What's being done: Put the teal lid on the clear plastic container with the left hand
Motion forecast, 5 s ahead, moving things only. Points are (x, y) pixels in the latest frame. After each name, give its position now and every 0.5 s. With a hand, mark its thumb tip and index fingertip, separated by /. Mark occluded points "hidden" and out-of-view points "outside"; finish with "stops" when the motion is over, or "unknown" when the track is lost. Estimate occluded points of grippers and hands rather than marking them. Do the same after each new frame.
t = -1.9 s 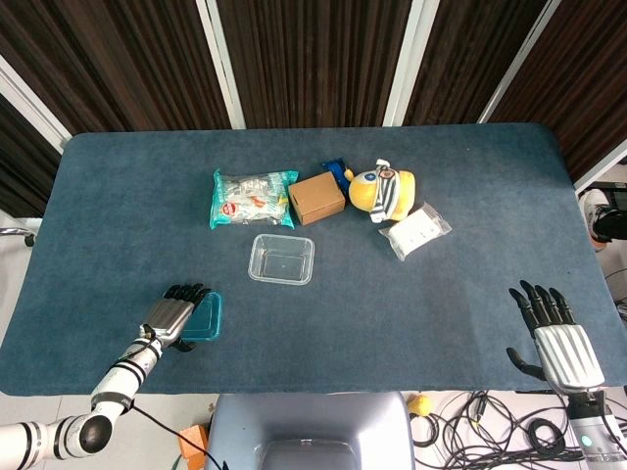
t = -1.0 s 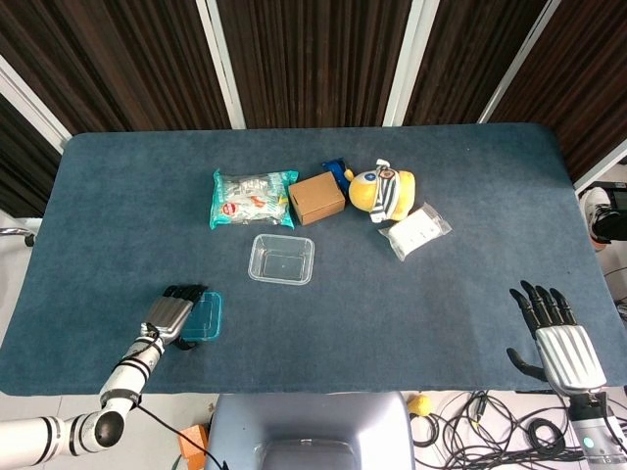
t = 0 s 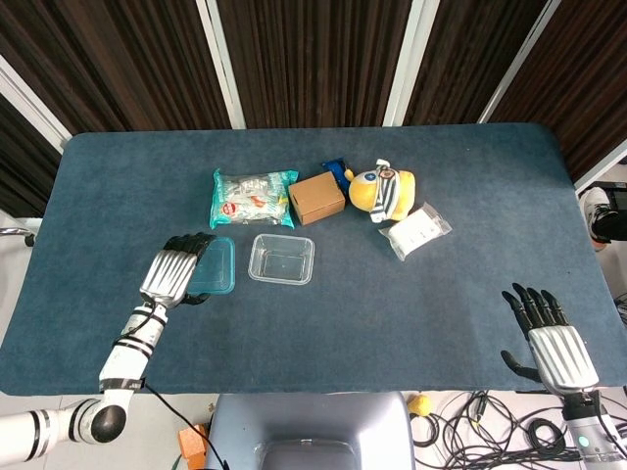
teal lid: (199, 265) (243, 244) (269, 254) (275, 251) (281, 249) (282, 252) stops
left robot hand: (209, 295)/(216, 237) (248, 272)/(262, 217) (269, 280)/(288, 228) (277, 277)/(292, 225) (284, 276)/(298, 223) (285, 279)/(299, 226) (284, 281)/(298, 228) (281, 282)/(295, 228) stops
right robot hand: (503, 352)/(503, 292) (507, 346)/(508, 286) (515, 347)/(518, 286) (517, 348)/(519, 287) (519, 349)/(522, 287) (521, 349)/(525, 288) stops

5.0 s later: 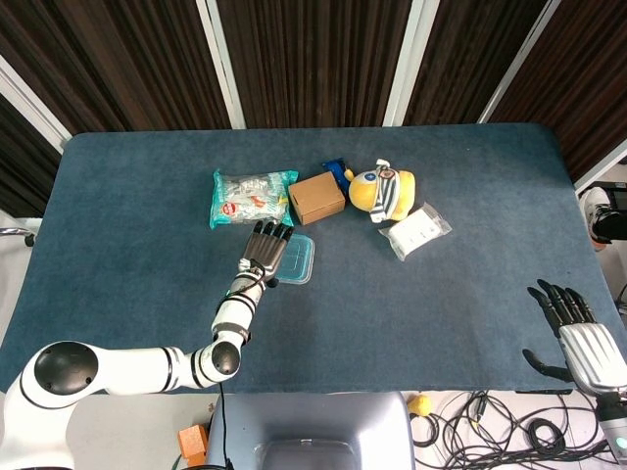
left robot hand: (277, 282)/(293, 228) (276, 286)/(296, 234) (271, 292)/(292, 241) (275, 297)/(297, 248) (283, 302)/(307, 253) (287, 297)/(309, 249) (289, 278)/(310, 233) (288, 277)/(309, 234) (287, 278)/(307, 236) (275, 278)/(294, 232) (259, 278)/(277, 229)

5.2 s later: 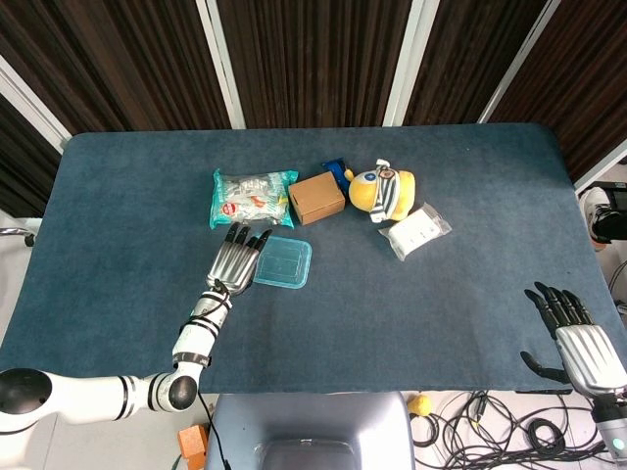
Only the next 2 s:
left robot hand: (254, 278)/(271, 230) (260, 278)/(277, 231) (260, 280)/(277, 234) (261, 281)/(280, 235) (220, 295)/(239, 248)

